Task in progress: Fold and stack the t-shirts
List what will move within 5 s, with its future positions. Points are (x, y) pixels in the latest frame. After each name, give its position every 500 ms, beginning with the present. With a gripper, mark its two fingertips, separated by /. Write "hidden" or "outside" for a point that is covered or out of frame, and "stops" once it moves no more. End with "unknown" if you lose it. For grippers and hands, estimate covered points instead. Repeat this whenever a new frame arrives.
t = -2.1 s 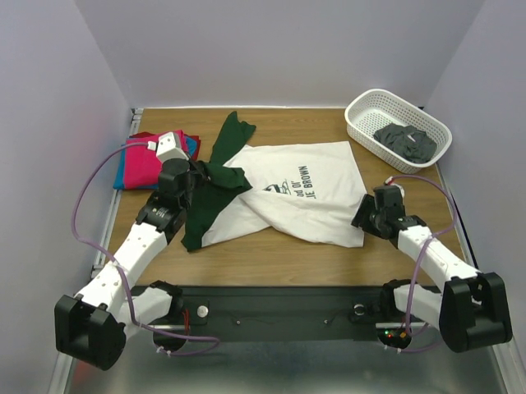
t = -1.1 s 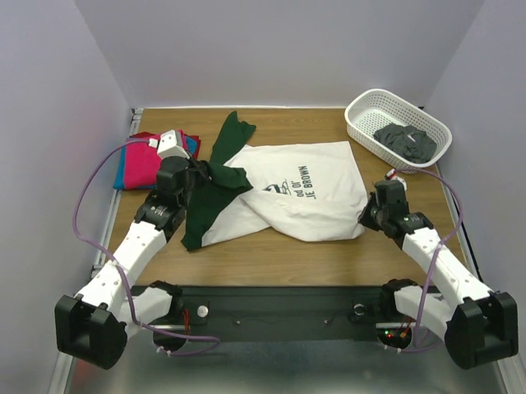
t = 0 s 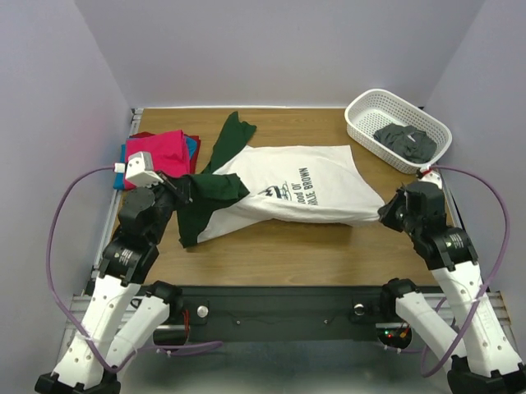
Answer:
white t-shirt with green sleeves: (273, 183) (270, 185) (268, 190) (268, 190) (267, 186) (264, 183) (262, 174) (260, 171) (261, 182) (268, 167) (268, 121)
robot's left gripper: (188, 177)/(188, 177) (187, 176)/(187, 176) (207, 165)/(207, 165) (212, 152)/(212, 152) (210, 144)/(210, 144) (186, 155)/(186, 155) (162, 154)/(162, 154) (88, 95)/(88, 95) (134, 47)/(134, 47) (198, 41)/(198, 41) (161, 25)/(161, 25)
robot's right gripper: (381, 208)/(381, 208) (378, 213)/(378, 213) (367, 205)/(367, 205) (361, 194)/(361, 194) (362, 186)/(362, 186) (358, 186)/(359, 186) (383, 168)/(383, 168) (445, 120)/(445, 120) (445, 89)/(445, 89) (382, 90)/(382, 90) (413, 77)/(413, 77)

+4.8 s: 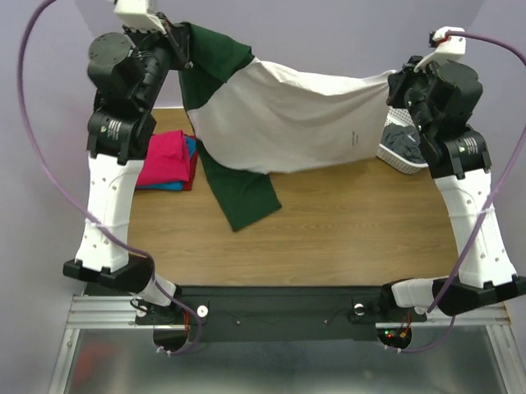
white t-shirt with green sleeves: (270, 120) (264, 122) (256, 194) (276, 205) (277, 220) (276, 225) (276, 228) (276, 232) (276, 236) stops
robot's left gripper: (185, 25)/(185, 25) (121, 46)/(121, 46) (54, 69)/(54, 69) (179, 16)/(179, 16) (223, 104)/(223, 104) (221, 113)/(221, 113) (214, 139)/(214, 139) (206, 160)/(206, 160) (201, 175)/(201, 175) (190, 192)/(205, 182) (190, 174)/(208, 162)
robot's right gripper: (394, 74)/(394, 74) (459, 84)/(459, 84) (524, 82)/(524, 82) (454, 93)/(454, 93) (374, 144)/(374, 144) (363, 146)/(363, 146) (369, 154)/(369, 154) (376, 164)/(376, 164) (380, 174)/(380, 174) (374, 184)/(396, 190) (368, 171)/(389, 177)

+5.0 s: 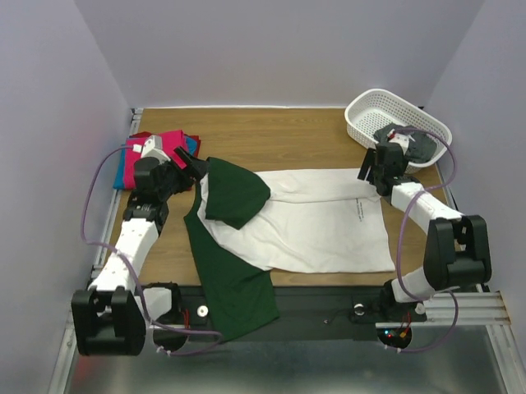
white t-shirt with green sleeves: (276, 238) (276, 238) (276, 238) (276, 238) (281, 236) (282, 235) (282, 235) (282, 235) (282, 230) (282, 221) (283, 213)
robot's left gripper: (190, 174)/(208, 162) (194, 166)/(211, 154) (207, 157)/(222, 148) (208, 161)/(218, 155) (214, 161)/(214, 161) (210, 158)/(211, 157) (210, 137)/(230, 129) (234, 174)/(252, 168) (239, 167)/(257, 162) (240, 150)/(258, 145) (236, 140)/(257, 136)
robot's right gripper: (368, 171)/(389, 177) (365, 179)/(385, 186) (367, 179)/(387, 187) (370, 179)/(386, 186) (380, 180)/(380, 180) (381, 179)/(381, 179) (379, 178)/(399, 189) (358, 175)/(378, 183) (347, 179)/(366, 186) (346, 170)/(365, 176) (309, 172)/(327, 173)

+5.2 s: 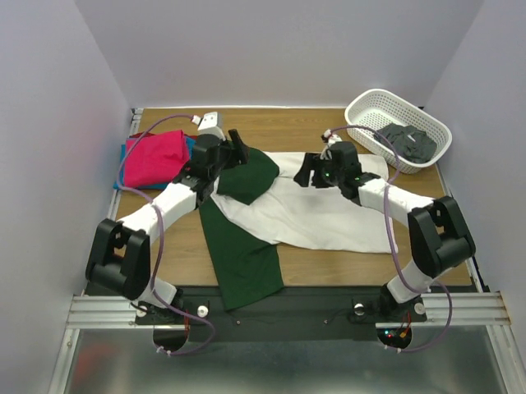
robot's left gripper: (227, 152)/(248, 148) (224, 175)/(245, 172) (226, 178)/(247, 174) (217, 182)/(238, 177) (212, 181)/(233, 176) (215, 184)/(235, 178) (215, 190)/(232, 185) (219, 193)/(229, 190) (223, 191)/(225, 191) (224, 187)/(225, 187) (216, 186)/(228, 182)
robot's right gripper: (294, 178)/(311, 178) (266, 188)/(280, 187) (260, 186)/(272, 186) (253, 185)/(262, 184) (251, 173)/(260, 171) (268, 186)/(282, 185) (265, 193)/(275, 192) (258, 193)/(267, 192) (257, 192)/(258, 192) (258, 195)/(258, 195) (258, 202)/(266, 201)

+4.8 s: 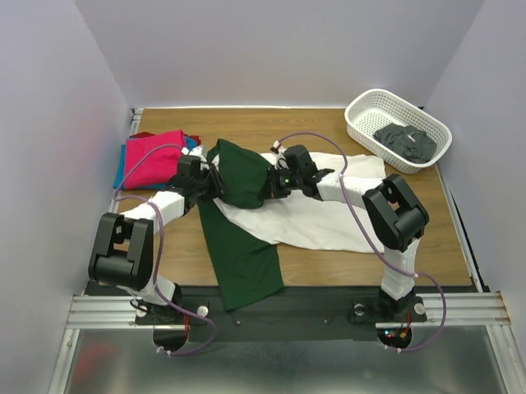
white t-shirt with green sleeves: (283, 213) (283, 213) (283, 213) (283, 213) (283, 213) (283, 213) (283, 213) (283, 213) (281, 207) (280, 201) (280, 201)
robot's left gripper: (220, 191)/(229, 188) (212, 185)/(225, 181) (210, 200)/(224, 195) (216, 200)/(224, 197) (222, 196)/(222, 196) (227, 194)/(227, 194) (208, 180)/(222, 172) (234, 165)/(250, 160) (236, 162)/(251, 156) (237, 152)/(252, 148) (221, 187)/(240, 180)
robot's right gripper: (257, 198)/(258, 198) (258, 193)/(272, 192) (261, 197)/(275, 196) (264, 200)/(278, 198) (264, 200)/(278, 198) (265, 199)/(279, 197) (270, 195)/(286, 192) (308, 175)/(327, 176) (322, 173)/(341, 176) (319, 167)/(338, 170) (333, 169)/(354, 171)

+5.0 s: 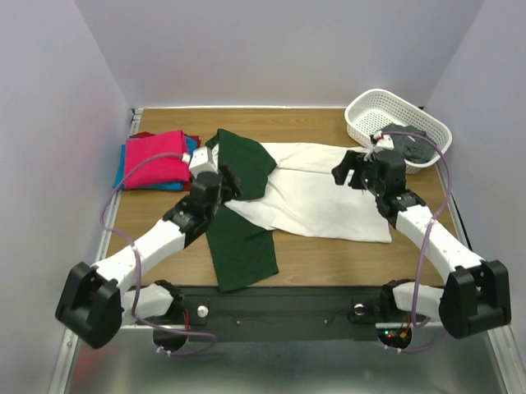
white t-shirt with green sleeves: (280, 201) (280, 201) (280, 201) (280, 201) (280, 201) (280, 201) (280, 201) (282, 198) (285, 194) stops
robot's left gripper: (221, 187)/(240, 181) (224, 260)/(246, 253) (225, 279)/(250, 268) (227, 280)/(245, 267) (220, 286)/(240, 273) (220, 289)/(238, 277) (230, 281)/(231, 281) (236, 258)/(237, 257) (242, 218)/(244, 217) (253, 220)/(255, 219) (255, 220)/(257, 220)
robot's right gripper: (333, 169)/(354, 171) (334, 178)/(356, 182) (340, 176)/(362, 180) (340, 176)/(361, 181) (339, 176)/(360, 181) (340, 176)/(360, 181) (339, 182)/(360, 186) (350, 193)/(374, 203) (360, 207)/(385, 219) (361, 229)/(385, 242) (367, 232)/(392, 246)

